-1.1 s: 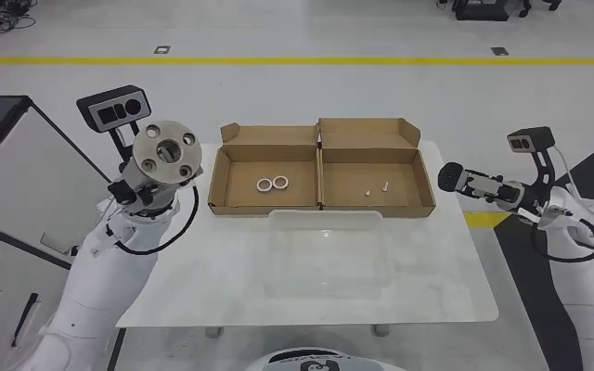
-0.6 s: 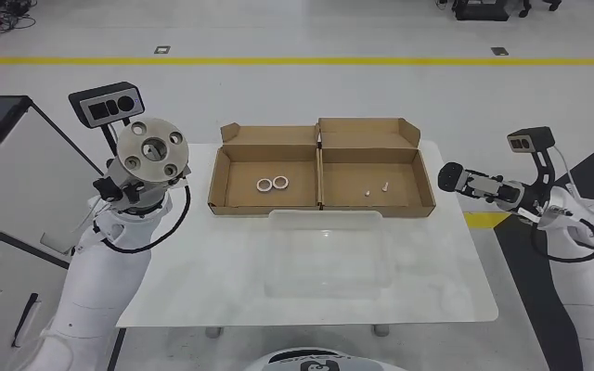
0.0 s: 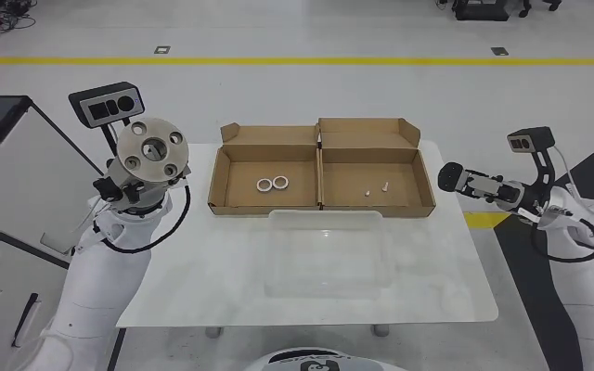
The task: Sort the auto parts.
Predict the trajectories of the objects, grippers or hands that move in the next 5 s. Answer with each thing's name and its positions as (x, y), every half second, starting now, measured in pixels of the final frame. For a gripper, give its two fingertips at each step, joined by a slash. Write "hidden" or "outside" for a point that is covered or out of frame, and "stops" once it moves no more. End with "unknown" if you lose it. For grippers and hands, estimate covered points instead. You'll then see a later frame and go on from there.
metal flange hub: (153, 151) (153, 151) (209, 158) (259, 148) (284, 136) (278, 150) (262, 157) (249, 173) (242, 184) stops
robot's left gripper: (169, 142)/(138, 155) (169, 142)/(138, 155) (199, 143)/(173, 154) (262, 137)/(251, 143) (286, 141)/(288, 143) (277, 146)/(283, 148) (254, 158)/(261, 161) (244, 169)/(251, 174) (237, 178)/(243, 183) (237, 183)/(245, 190) (234, 155)/(264, 182)

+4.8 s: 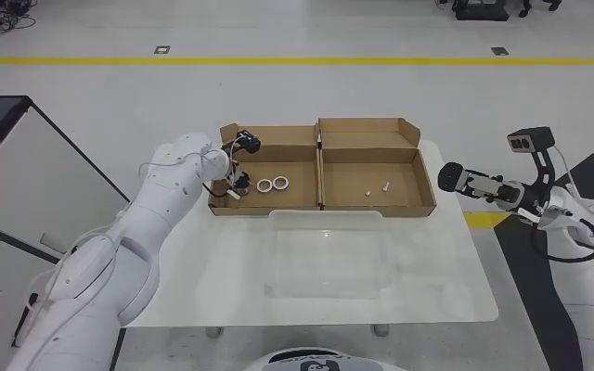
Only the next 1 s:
robot's left gripper: (230, 168)/(255, 190) (263, 146)/(285, 179) (251, 158)/(267, 203)

